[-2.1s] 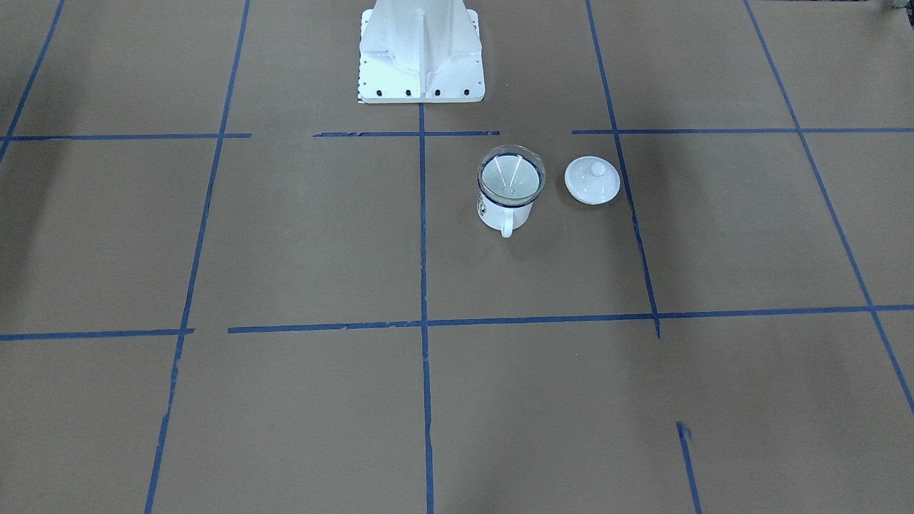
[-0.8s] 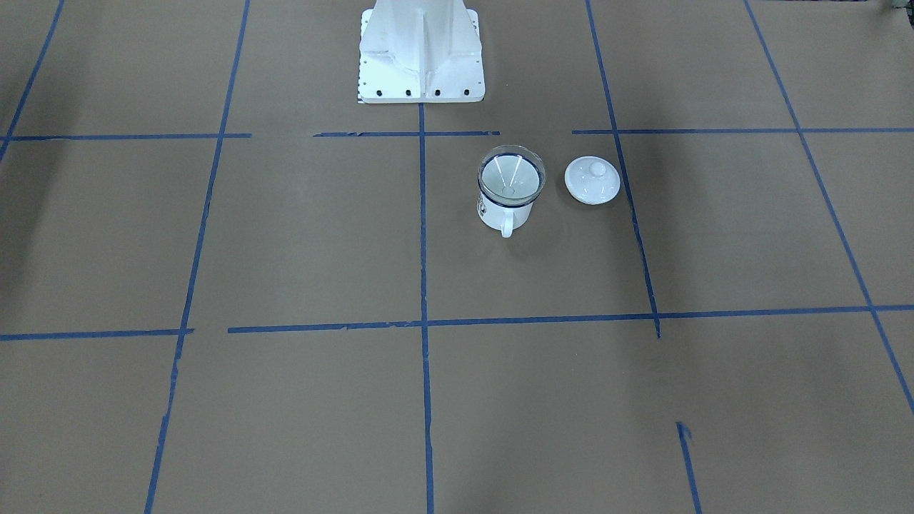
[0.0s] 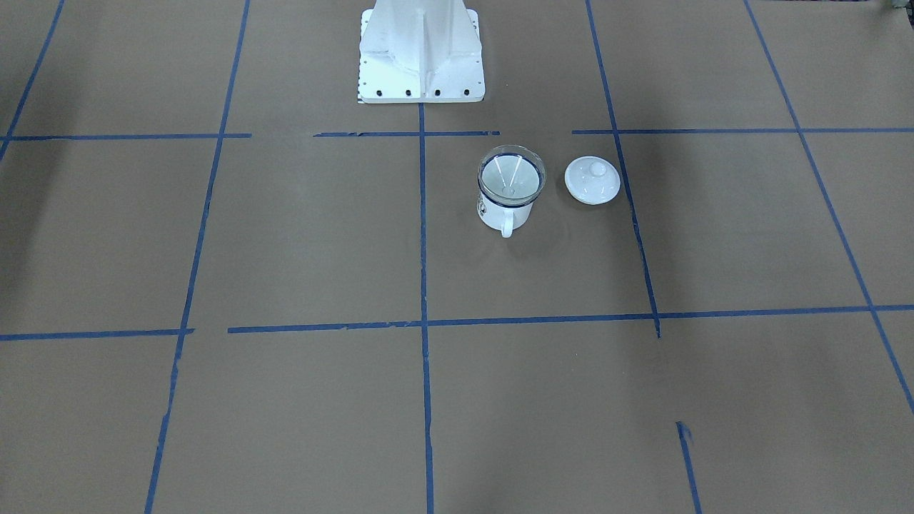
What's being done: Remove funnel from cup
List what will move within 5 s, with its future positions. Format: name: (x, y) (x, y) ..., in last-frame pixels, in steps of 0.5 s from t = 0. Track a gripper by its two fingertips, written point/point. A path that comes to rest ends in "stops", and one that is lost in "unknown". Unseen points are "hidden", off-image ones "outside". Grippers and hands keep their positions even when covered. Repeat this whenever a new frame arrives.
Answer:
clear plastic funnel: (511, 177) (511, 177) (511, 177) (511, 177) (511, 177) (511, 177) (511, 177) (512, 174) (523, 169) (546, 166) (558, 245)
robot's left gripper: outside outside/(881, 195) (794, 188)/(752, 202) (634, 184)/(595, 209) (532, 178)/(498, 210) (506, 182)/(477, 213) (499, 185)/(477, 208) (485, 192)/(484, 194) (494, 166)/(493, 168) (513, 180)/(511, 181) (541, 271)/(540, 273)

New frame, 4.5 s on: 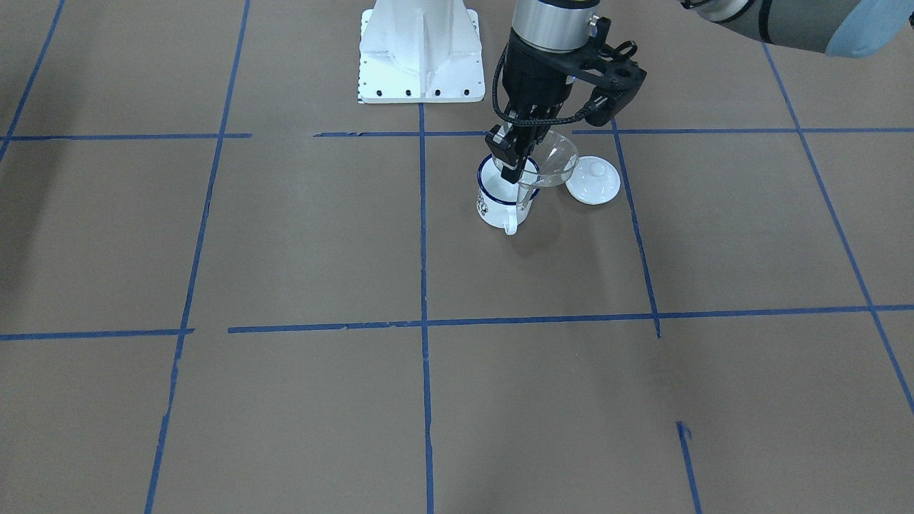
clear plastic funnel: (546, 163) (557, 242) (569, 319) (578, 333) (587, 347) stops
robot's left gripper: (512, 178)/(510, 179) (540, 268)/(539, 269) (559, 335)/(558, 336) (587, 359)/(587, 360) (587, 361)/(586, 362) (583, 359)/(583, 359) (579, 352)/(578, 354) (588, 327)/(583, 339) (608, 268)/(593, 289) (627, 219)/(602, 246) (615, 183)/(586, 208)

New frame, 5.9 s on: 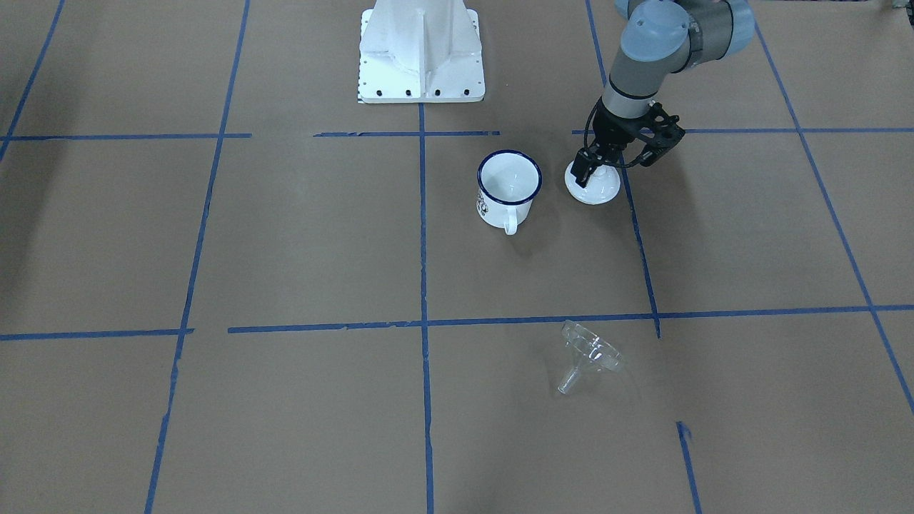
white round lid: (591, 180) (593, 173) (595, 166) (581, 163) (551, 164) (521, 166) (513, 172) stops
robot's left gripper: (608, 163)/(580, 185) (601, 165)/(580, 181) (597, 163)/(585, 172) (592, 136)/(579, 146) (546, 136)/(533, 146) (524, 150)/(510, 161) (518, 157)/(504, 168) stops

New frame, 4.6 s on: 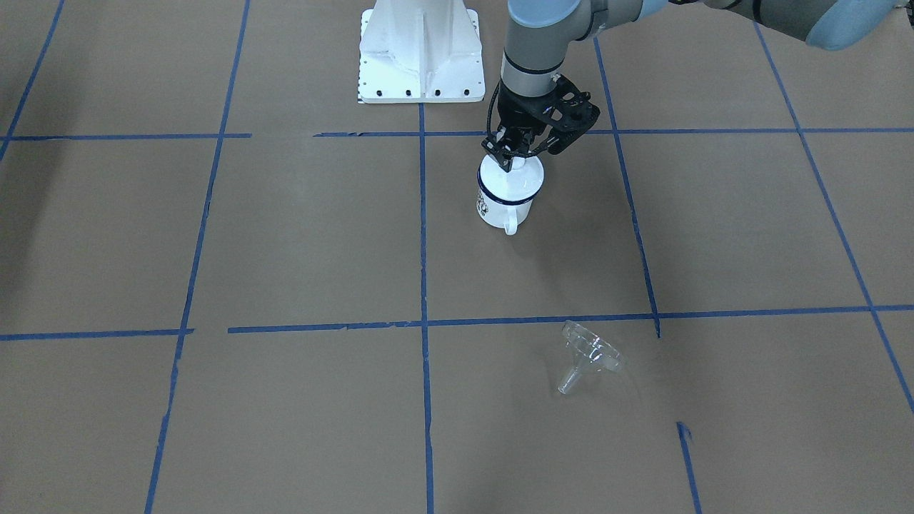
robot's left gripper: (519, 158)/(505, 169) (522, 156)/(502, 172) (534, 147)/(496, 173) (623, 180)/(574, 196) (807, 201)/(750, 205) outside outside outside outside outside outside

